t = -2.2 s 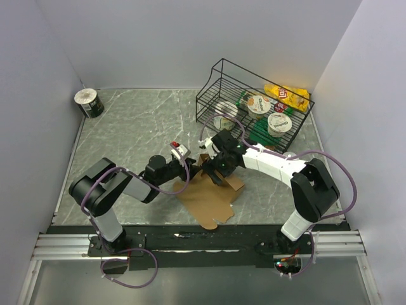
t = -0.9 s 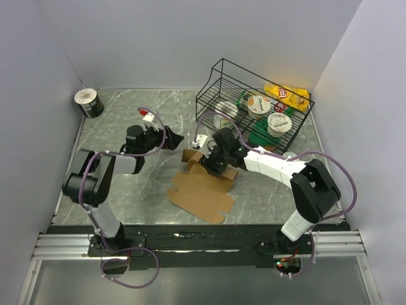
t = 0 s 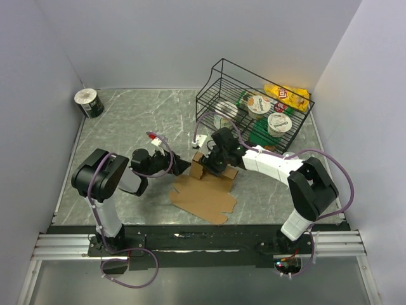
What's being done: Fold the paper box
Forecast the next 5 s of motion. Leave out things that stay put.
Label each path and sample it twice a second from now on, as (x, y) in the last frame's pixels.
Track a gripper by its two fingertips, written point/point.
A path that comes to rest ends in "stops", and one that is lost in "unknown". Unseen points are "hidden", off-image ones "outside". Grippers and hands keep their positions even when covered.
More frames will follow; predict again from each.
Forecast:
robot's left gripper: (180, 157)/(191, 163) (184, 167)/(192, 173) (184, 167)/(193, 174) (188, 159)/(198, 168) (190, 155)/(201, 166) (194, 155)/(200, 161) (197, 154)/(202, 159) (196, 154)/(200, 156) (195, 155)/(197, 155) (192, 154)/(194, 155) (184, 155)/(196, 159)

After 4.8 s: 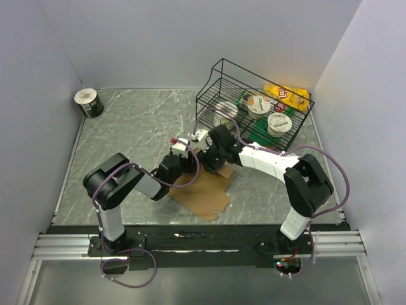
brown cardboard box: (202, 184) (204, 186) (206, 177) (199, 172) (192, 173) (198, 170) (205, 168) (215, 168) (205, 168) (198, 165) (197, 165)
robot's left gripper: (187, 154)/(196, 157) (178, 158)/(195, 164) (173, 141)/(190, 146) (156, 156)/(170, 154) (158, 164)/(172, 162) (159, 159)/(173, 157) (162, 156)/(176, 155) (161, 152)/(176, 151) (153, 144)/(169, 143) (146, 142)/(164, 142) (149, 148)/(166, 150)
robot's right gripper: (206, 169)/(212, 161) (210, 170)/(217, 163) (214, 165)/(221, 160) (205, 166)/(213, 166) (198, 166)/(213, 166) (208, 164)/(224, 165) (218, 165)/(233, 166) (226, 171)/(236, 171) (208, 182)/(222, 182) (199, 189)/(215, 186) (219, 153)/(235, 145)

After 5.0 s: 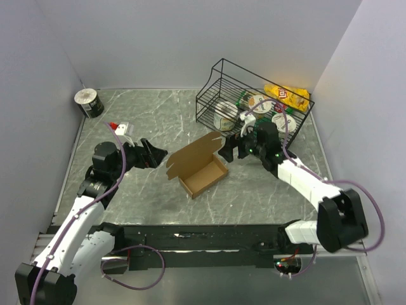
brown cardboard box: (197, 165) (197, 165) (197, 165) (193, 163) (189, 157) (189, 157) (190, 157) (191, 157) (197, 155) stops
robot's left gripper: (149, 149)/(166, 151) (152, 153)/(167, 155) (154, 153)/(169, 155) (153, 155)/(168, 157) (151, 153)/(167, 154) (147, 151)/(161, 153) (155, 141)/(166, 146) (163, 140)/(170, 144) (174, 145)/(176, 146) (180, 147)/(181, 148) (178, 148)/(180, 148)
robot's right gripper: (219, 152)/(234, 143) (214, 145)/(224, 134) (213, 146)/(218, 137) (215, 145)/(217, 142) (218, 151)/(218, 150) (218, 152)/(218, 151) (218, 152)/(219, 151) (219, 151)/(219, 151) (221, 149)/(221, 149) (221, 148)/(221, 147) (219, 150)/(220, 150)

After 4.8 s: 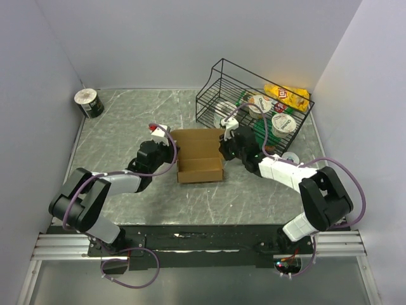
brown cardboard box: (199, 156) (199, 157) (195, 157) (192, 159) (192, 159) (192, 159) (196, 158) (197, 160) (198, 157) (198, 157) (199, 161)
robot's left gripper: (178, 147)/(180, 147) (178, 147)/(186, 148) (173, 146)/(189, 150) (164, 150)/(180, 153) (161, 153)/(174, 154) (162, 154)/(167, 155) (172, 159)/(172, 159) (175, 160)/(175, 160) (174, 153)/(175, 153) (178, 156)/(179, 155) (180, 160)/(180, 160)

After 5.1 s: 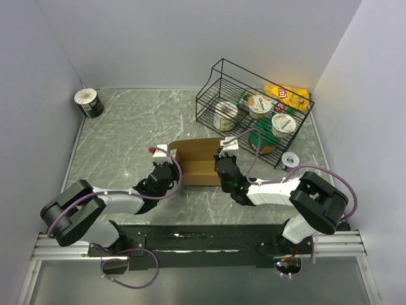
brown cardboard box: (199, 162) (198, 168) (197, 172) (195, 176) (196, 178) (199, 178) stops
robot's left gripper: (179, 162)/(179, 162) (178, 165)/(178, 165) (178, 168)/(178, 168) (177, 172)/(177, 172) (175, 175)/(176, 175) (179, 172)/(179, 172) (180, 172)/(180, 172) (179, 173)/(183, 173) (172, 173)/(190, 178) (169, 175)/(188, 182) (159, 164)/(178, 170)
robot's right gripper: (220, 152)/(221, 152) (220, 161)/(221, 161) (220, 163)/(220, 163) (219, 172)/(220, 172) (214, 177)/(233, 177) (218, 190)/(237, 183) (211, 161)/(232, 151) (195, 170)/(213, 157) (196, 170)/(209, 157) (195, 173)/(210, 157) (196, 168)/(212, 151)

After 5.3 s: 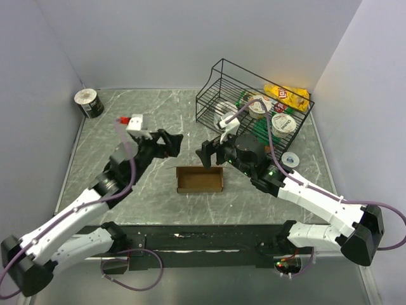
brown cardboard box: (200, 179) (200, 178) (200, 176) (200, 175) (201, 176) (204, 178) (206, 180) (207, 182) stops
robot's left gripper: (161, 133)/(182, 135) (166, 160)/(185, 160) (166, 168)/(182, 168) (165, 169)/(183, 168) (160, 158)/(178, 156) (172, 164)/(180, 163) (179, 170)/(182, 169) (178, 176)/(180, 176) (172, 168)/(187, 167) (177, 175)/(188, 174) (184, 175)/(188, 175)
robot's right gripper: (197, 150)/(216, 138) (204, 158)/(224, 152) (205, 166)/(225, 161) (207, 170)/(228, 165) (209, 158)/(230, 153) (207, 173)/(227, 168) (206, 175)/(226, 171) (207, 178)/(227, 174) (211, 175)/(230, 170) (220, 178)/(236, 176) (222, 185)/(230, 185)

